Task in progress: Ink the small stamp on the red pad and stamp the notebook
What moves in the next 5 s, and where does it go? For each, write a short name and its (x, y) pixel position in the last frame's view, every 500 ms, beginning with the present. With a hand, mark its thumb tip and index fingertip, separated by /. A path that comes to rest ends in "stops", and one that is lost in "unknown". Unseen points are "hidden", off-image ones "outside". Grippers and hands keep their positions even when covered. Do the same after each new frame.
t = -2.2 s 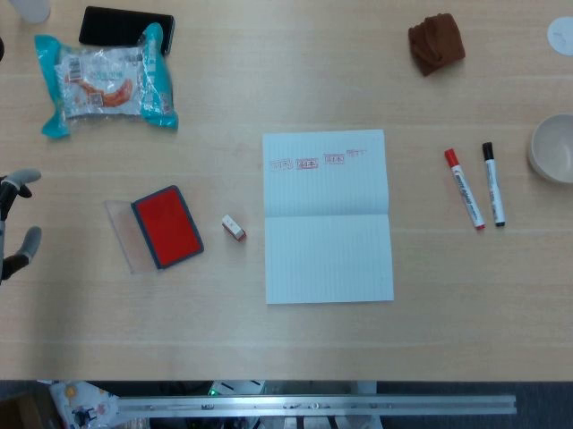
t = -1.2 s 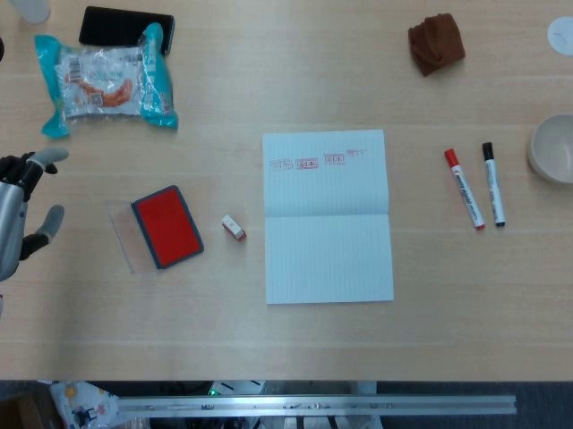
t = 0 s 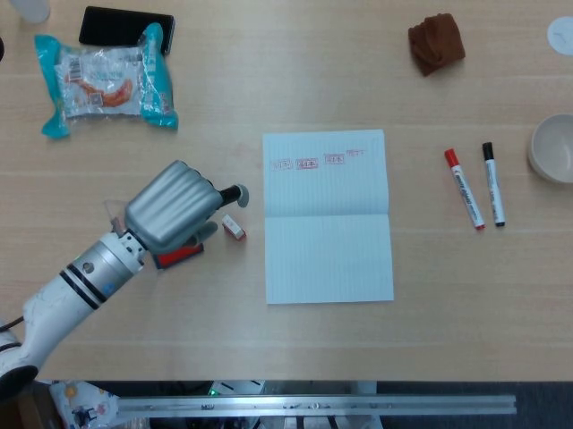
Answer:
five-fingered robot hand: (213, 226)/(244, 202) (218, 233)/(243, 215) (220, 235)/(243, 220) (221, 235)/(244, 220) (222, 235)/(244, 220) (224, 234)/(244, 221) (224, 233)/(242, 221) (225, 232)/(241, 222) (225, 233)/(240, 222) (225, 233)/(241, 224) (221, 230)/(238, 222)

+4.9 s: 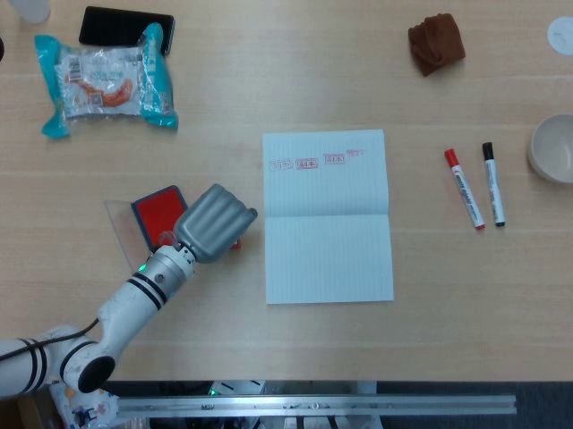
small white and red stamp: (233, 235) (222, 220) hidden hidden hidden hidden hidden hidden hidden hidden hidden
five-fingered robot hand: (224, 232)/(241, 225) (211, 218)/(228, 209) (174, 216)/(191, 207) (171, 217)/(188, 209) (161, 213)/(178, 205) (162, 217)/(179, 210) (164, 216)/(181, 209) (163, 213)/(180, 206) (188, 214)/(206, 208) (244, 234)/(263, 230) (275, 248)/(294, 247)

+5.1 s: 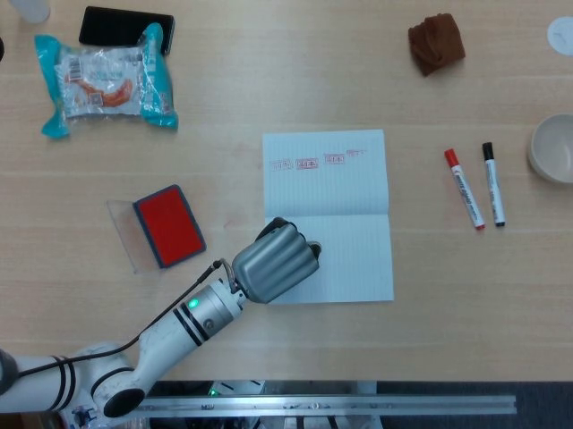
five-fingered robot hand: (283, 251)/(302, 251) (290, 242)/(309, 242) (289, 241)/(308, 242) (289, 242)/(307, 244) (290, 241)/(308, 242) (290, 238)/(308, 240) (272, 230)/(290, 230) (239, 220)/(257, 219) (227, 223)/(245, 220) (225, 226)/(254, 219) (223, 225)/(255, 213)

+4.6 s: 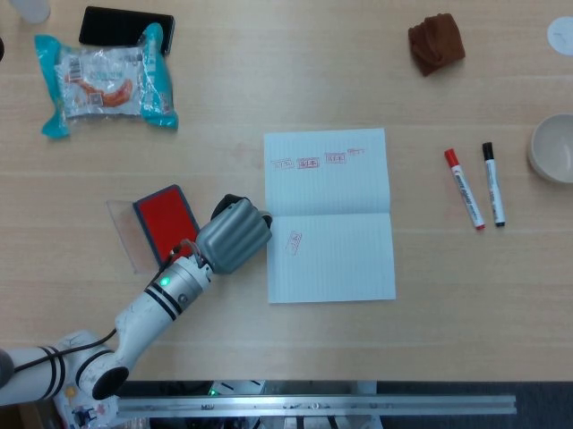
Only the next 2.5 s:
five-fingered robot hand: (225, 226)/(256, 219) (222, 224)/(254, 212) (204, 213)/(229, 187) (149, 187)/(165, 154) (73, 195)/(80, 154) (17, 228)/(17, 185)

